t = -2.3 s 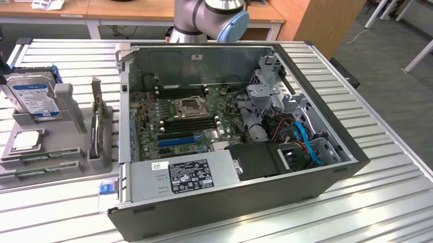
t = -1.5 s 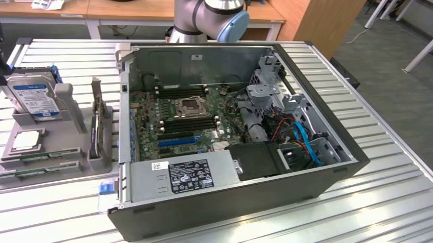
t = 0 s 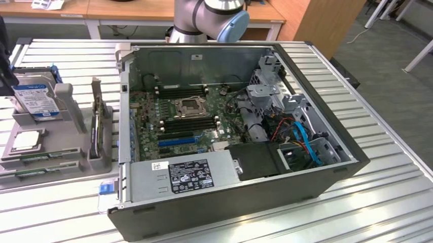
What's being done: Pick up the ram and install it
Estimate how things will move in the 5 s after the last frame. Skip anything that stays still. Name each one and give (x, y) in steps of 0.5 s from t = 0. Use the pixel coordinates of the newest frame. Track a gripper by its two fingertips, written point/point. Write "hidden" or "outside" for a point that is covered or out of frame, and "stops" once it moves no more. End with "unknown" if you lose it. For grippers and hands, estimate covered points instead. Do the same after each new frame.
black robot gripper: (10, 86)/(6, 95) (11, 89)/(8, 98) (12, 91)/(9, 101) (14, 94)/(10, 103) (15, 96)/(12, 106) (17, 98)/(13, 108) (18, 101)/(15, 110) (20, 103)/(17, 113) (22, 106)/(19, 115) (24, 109)/(21, 118) (26, 111)/(23, 121)

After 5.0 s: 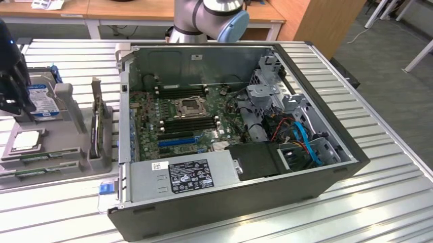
black robot gripper: (26, 111)/(23, 121) (28, 114)/(25, 124) (30, 117)/(28, 126) (32, 120)/(30, 129) (34, 122)/(31, 131) (35, 124)/(33, 133) (37, 126)/(35, 135) (38, 128)/(36, 137) stops

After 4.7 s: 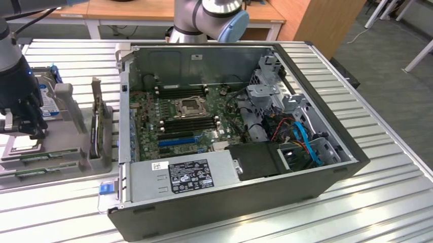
black robot gripper: (39, 130)/(37, 138) (38, 131)/(36, 140) (38, 133)/(36, 143) (36, 139)/(34, 148) (36, 142)/(33, 152) (35, 144)/(32, 154) (33, 147)/(30, 157) (33, 149)/(30, 159) (33, 151)/(30, 162) stops

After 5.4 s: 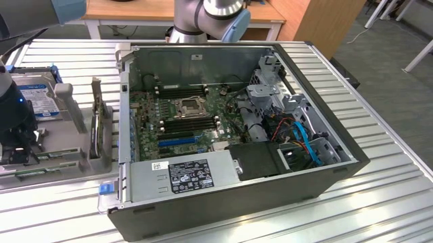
black robot gripper: (33, 154)/(31, 164) (34, 155)/(32, 165) (35, 155)/(32, 166) (35, 156)/(33, 166) (36, 157)/(33, 167) (36, 158)/(34, 168) (37, 158)/(35, 168) (37, 159)/(35, 169) stops

